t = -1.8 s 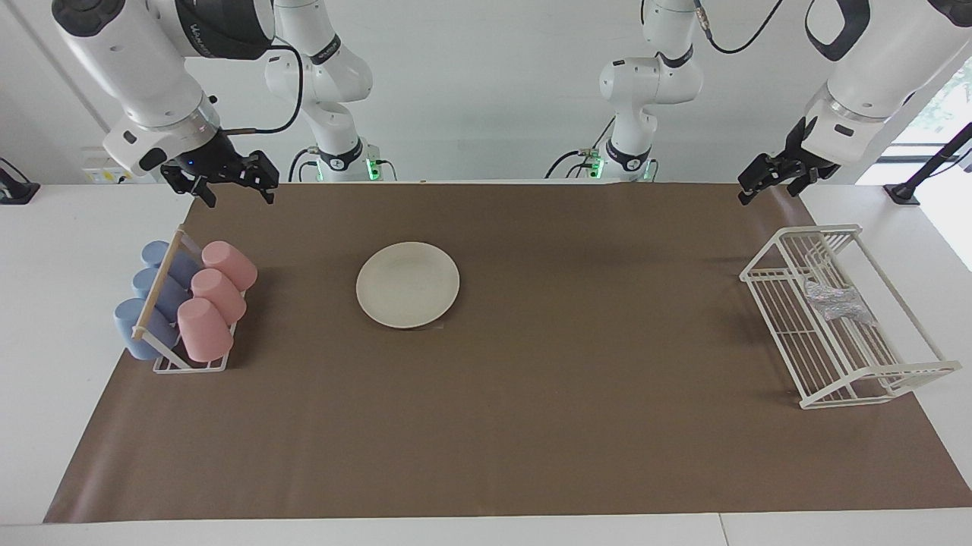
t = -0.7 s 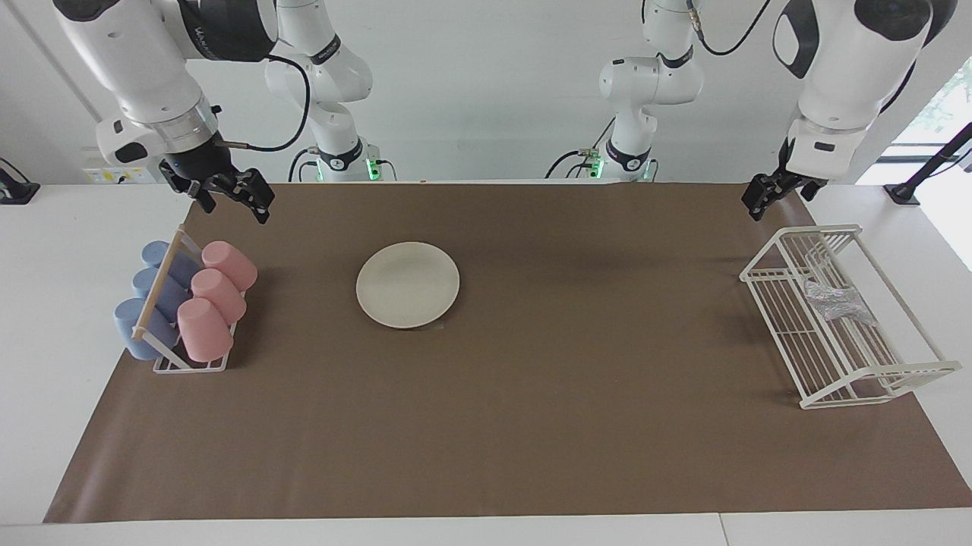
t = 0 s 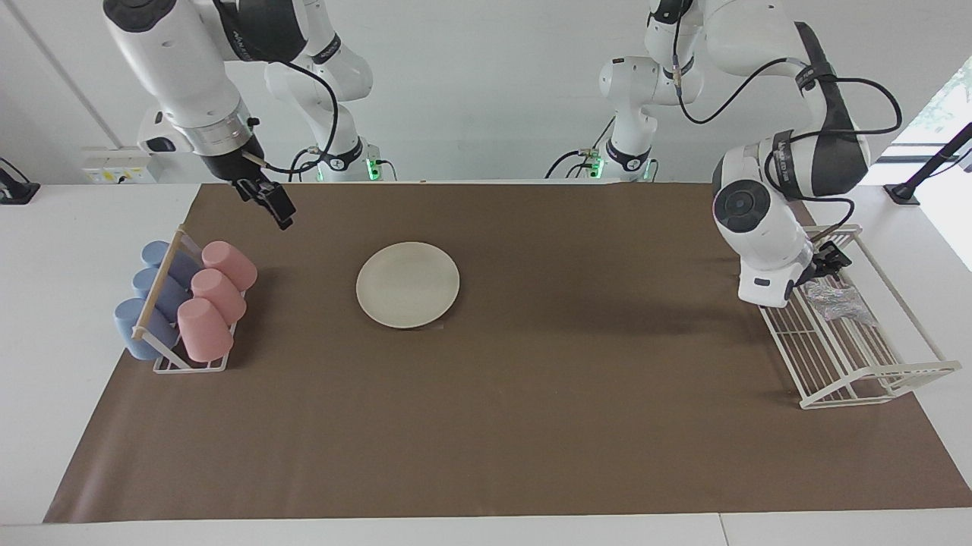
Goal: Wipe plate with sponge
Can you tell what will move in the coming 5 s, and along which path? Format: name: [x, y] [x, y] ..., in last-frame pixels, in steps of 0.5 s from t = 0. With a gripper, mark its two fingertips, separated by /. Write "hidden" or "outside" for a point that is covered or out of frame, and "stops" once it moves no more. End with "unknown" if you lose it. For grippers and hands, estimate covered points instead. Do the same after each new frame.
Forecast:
silvery mesh sponge: [838, 302] [838, 302] [838, 305] [840, 301] [786, 263] [743, 224] [690, 204] [645, 194] [606, 187] stops
robot's left gripper: [788, 307]/[835, 281] [807, 316]/[854, 290] [823, 315]/[842, 305] [836, 310]/[838, 309] [796, 270]/[797, 268] [756, 218]/[757, 218] [698, 196]/[698, 196] [654, 194]/[654, 195] [626, 187]/[626, 188] stops
robot's right gripper: [262, 195]/[294, 224] [344, 172]/[358, 210] [394, 171]/[402, 210] [447, 174]/[445, 215] [527, 172]/[525, 211] [537, 171]/[535, 206] [538, 169]/[535, 207] [561, 167]/[558, 204] [573, 175]/[571, 211] [585, 175]/[585, 208] [592, 173]/[592, 206]

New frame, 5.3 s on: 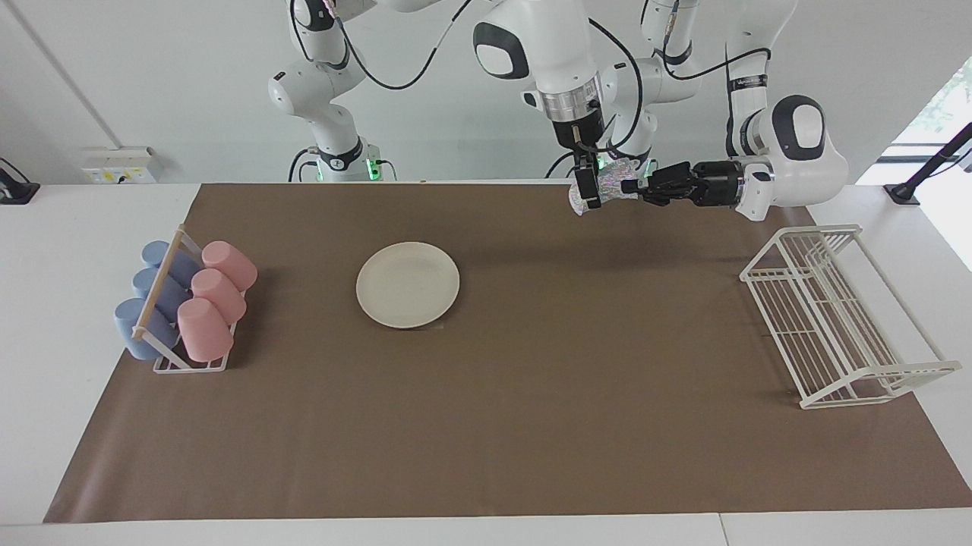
silvery mesh sponge: [603, 187] [603, 188] [602, 189] [524, 217] [435, 244] [402, 265] [422, 277] [410, 284] [381, 293] [426, 283] [419, 285]
robot's left gripper: [626, 187]/[625, 188] [626, 187]/[625, 188] [630, 183]/[625, 195] [645, 185]/[651, 204] [680, 206]/[695, 218] [700, 226]/[726, 232] stops
robot's right gripper: [596, 185]/[596, 208] [599, 198]/[599, 202] [593, 201]/[593, 204] [516, 225]/[517, 229] [395, 256]/[397, 260] [396, 275]/[399, 278] [415, 285]/[417, 288] [405, 292]/[407, 295] [374, 303]/[376, 305] [438, 283]/[441, 286] [413, 295]/[416, 297]

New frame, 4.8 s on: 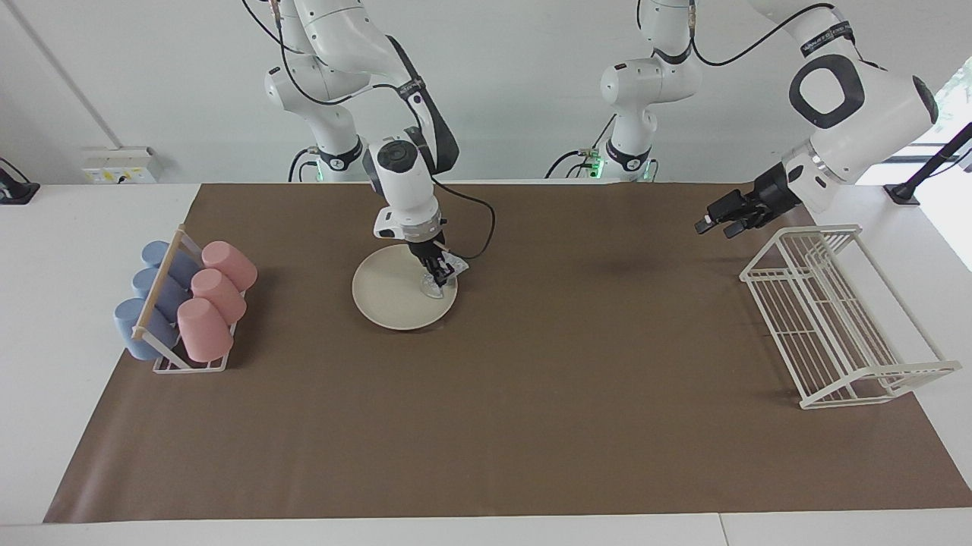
silvery mesh sponge: [445, 276] [393, 295] [416, 288] [457, 277] [513, 267] [565, 265] [585, 263] stops
robot's left gripper: [701, 230]/[727, 234] [701, 230]/[728, 234] [702, 231]/[728, 234] [702, 231]/[728, 235] [694, 226]/[717, 232] [669, 205]/[678, 221] [618, 218]/[630, 243] [621, 235]/[633, 258] [609, 245]/[622, 266] [609, 258]/[614, 267] [610, 263]/[611, 264]
robot's right gripper: [438, 284]/[440, 286] [384, 305]/[386, 307] [421, 291]/[424, 294] [436, 285]/[437, 288] [491, 273]/[492, 277] [571, 274]/[571, 278] [582, 269]/[582, 273] stops

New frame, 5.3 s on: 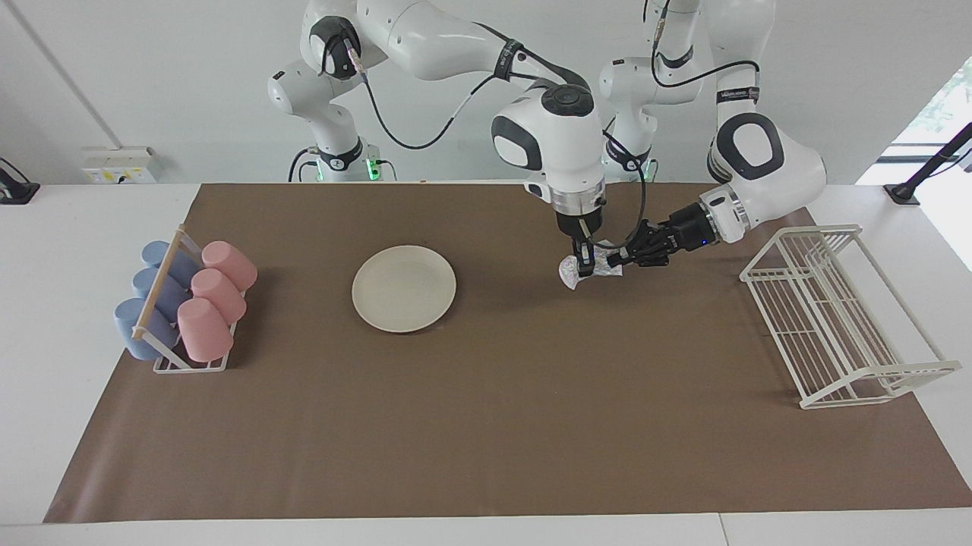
silvery mesh sponge: [589, 265] [591, 267] [593, 264] [609, 256] [625, 256] [652, 245] [693, 228] [751, 215] [805, 236] [832, 278] [830, 293]
robot's left gripper: [613, 264]/[614, 264] [612, 263]/[613, 264] [613, 262]/[614, 263] [621, 255]/[623, 256] [632, 250]/[633, 250] [662, 239]/[664, 238] [689, 220]/[690, 220] [739, 212]/[741, 211] [789, 237]/[791, 235] [826, 287]/[827, 286] [817, 300]/[818, 298]
robot's right gripper: [583, 268]/[585, 283] [505, 247]/[526, 279] [399, 242]/[440, 259] [304, 232]/[354, 237] [258, 241]/[311, 239] [248, 236]/[301, 233] [224, 235]/[278, 232] [195, 228]/[251, 224] [198, 225]/[255, 221] [198, 226]/[256, 221] [211, 216]/[266, 210]

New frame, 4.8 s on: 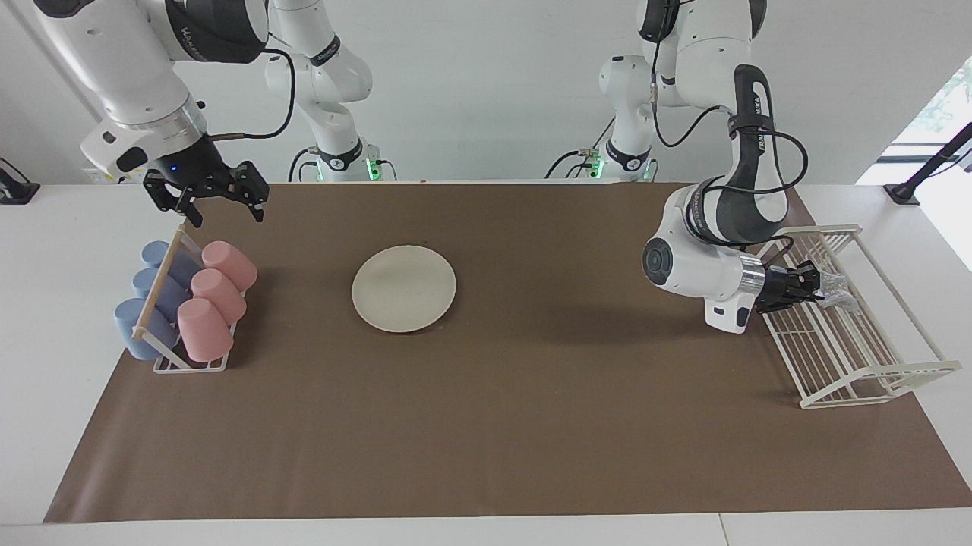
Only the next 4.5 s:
robot's left gripper: [819, 296]/[821, 294] [813, 301]/[814, 300] [802, 309]/[823, 294] [790, 314]/[831, 286] [785, 300]/[830, 269] [775, 254]/[822, 227] [752, 189]/[798, 173] [733, 202]/[776, 191] [736, 201]/[781, 190] [717, 218]/[759, 208]
robot's right gripper: [201, 223]/[258, 218] [222, 214]/[276, 208] stops

